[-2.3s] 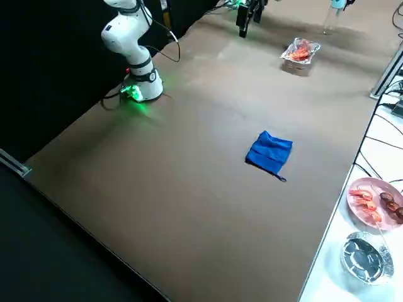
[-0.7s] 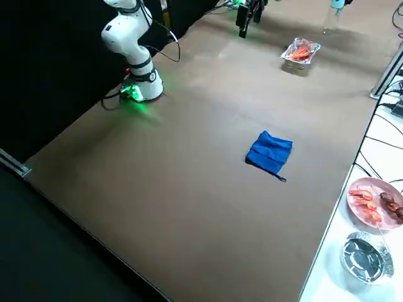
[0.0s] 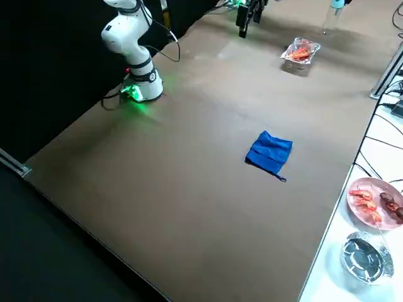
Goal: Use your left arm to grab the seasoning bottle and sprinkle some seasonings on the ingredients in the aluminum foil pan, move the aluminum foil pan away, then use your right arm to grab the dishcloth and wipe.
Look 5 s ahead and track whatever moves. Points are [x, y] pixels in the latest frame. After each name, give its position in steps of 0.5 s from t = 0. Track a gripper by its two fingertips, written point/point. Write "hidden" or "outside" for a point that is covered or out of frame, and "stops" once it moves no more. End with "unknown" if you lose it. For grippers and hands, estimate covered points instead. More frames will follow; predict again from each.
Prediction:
clear seasoning bottle with blue cap: [333, 17] [333, 16] [333, 15] [331, 11] [329, 6] [328, 3] [328, 6] [327, 10] [325, 14] stops
right gripper: [344, 5]/[332, 1] [344, 4]/[332, 1] [344, 3]/[332, 0] outside outside outside outside outside outside [326, 14]/[316, 12] [326, 12]/[316, 12]

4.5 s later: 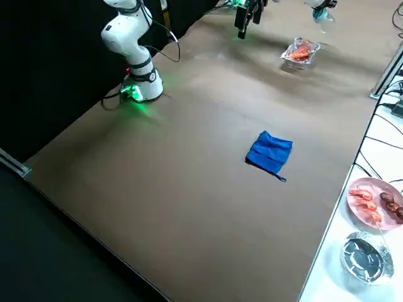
clear seasoning bottle with blue cap: [324, 18] [324, 16] [324, 14] [324, 11] [323, 9] [323, 6] [323, 3] [324, 4] [325, 8] [326, 12] [326, 14]
right gripper: [326, 14]/[315, 12] [326, 12]/[316, 12] [325, 10]/[317, 12] [324, 8]/[316, 10] [322, 6]/[314, 8] [322, 4]/[314, 7] outside outside outside outside outside

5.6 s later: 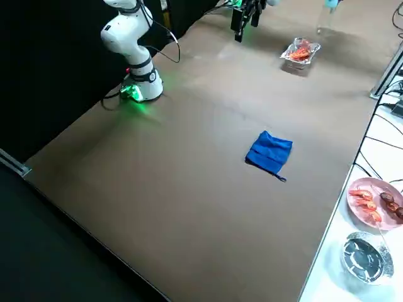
right gripper: [338, 3]/[326, 0] [340, 5]/[324, 0] outside outside outside outside outside outside outside [322, 8]/[319, 7] [316, 21]/[314, 20]

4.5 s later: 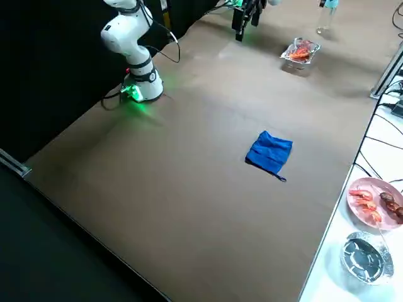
rectangular foil pan with shrimp: [300, 53] [300, 54] [300, 54] [299, 54] [285, 50] [270, 48] [264, 47] stops
left gripper: [239, 40]/[254, 25] [238, 41]/[254, 26] [237, 42]/[254, 26] [236, 43]/[253, 26] [236, 43]/[253, 26] [245, 66]/[254, 53] [258, 103]/[260, 94] [268, 136]/[266, 131] [266, 144]/[264, 140] [265, 140]/[264, 137] [265, 137]/[264, 135]
right gripper: [322, 7]/[320, 6] [317, 20]/[314, 19] [311, 34]/[309, 32] [305, 46]/[303, 44] [293, 40]/[291, 39] [281, 37]/[279, 36] [289, 28]/[287, 27] [306, 19]/[303, 18] outside outside outside

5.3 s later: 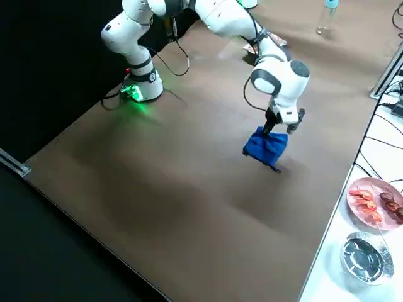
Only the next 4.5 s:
blue dishcloth: [266, 147] [275, 108] [290, 84] [292, 79] [287, 81] [285, 80] [287, 72] [286, 73] [286, 76] [289, 78]
left gripper: [264, 135]/[264, 133] [275, 97]/[274, 96] [289, 72]/[287, 71] [290, 69]/[288, 67] [286, 72]/[285, 70] [285, 72]/[283, 70] [287, 66]/[285, 64] [287, 67]/[285, 65] [287, 70]/[285, 68] [289, 72]/[287, 70]

